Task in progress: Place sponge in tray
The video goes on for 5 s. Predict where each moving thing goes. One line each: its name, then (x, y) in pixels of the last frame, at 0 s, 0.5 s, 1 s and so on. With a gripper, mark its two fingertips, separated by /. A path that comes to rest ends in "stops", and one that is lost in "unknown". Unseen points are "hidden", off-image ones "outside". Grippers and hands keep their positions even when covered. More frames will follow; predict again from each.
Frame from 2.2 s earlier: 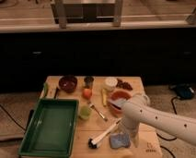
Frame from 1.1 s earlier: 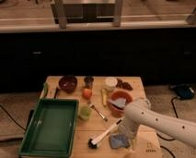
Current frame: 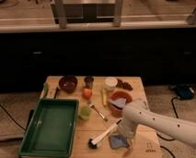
blue sponge: (119, 141) (118, 142) (116, 141) (114, 140) (113, 139) (111, 138) (109, 138) stops
robot's right gripper: (131, 149)/(111, 137) (124, 146)/(116, 141) (120, 143)/(119, 143) (120, 139)/(118, 138) (112, 136)/(111, 135) (112, 136)/(111, 136) (110, 137)/(106, 136) (113, 139)/(104, 137) (116, 139)/(102, 137) (118, 138)/(101, 136) (118, 138)/(103, 136)

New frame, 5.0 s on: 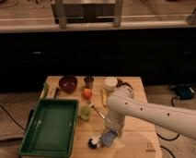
blue sponge: (109, 138) (104, 136) (100, 131) (89, 130) (79, 129) (72, 130) (67, 131) (67, 131) stops
robot's right gripper: (118, 138)/(103, 136) (108, 135)/(106, 135) (101, 130)/(99, 130) (86, 127)/(85, 128) (79, 128)/(78, 128) (72, 130)/(70, 131) (65, 131)/(64, 132) (62, 129)/(61, 130) (61, 128)/(59, 129) (62, 129)/(60, 130) (63, 129)/(60, 131)

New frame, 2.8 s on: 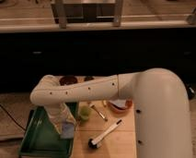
blue sponge: (67, 130) (67, 131) (67, 131) (67, 132) (66, 132) (66, 132) (66, 133) (66, 133) stops
robot's right gripper: (68, 131)/(66, 132) (64, 129)/(62, 130) (61, 128)/(60, 129) (61, 128)/(59, 130) (62, 129)/(60, 130) (63, 129)/(60, 131) (64, 129)/(61, 131) (69, 125)/(57, 134) (71, 124)/(57, 133) (73, 122)/(57, 133) (76, 120)/(56, 134)

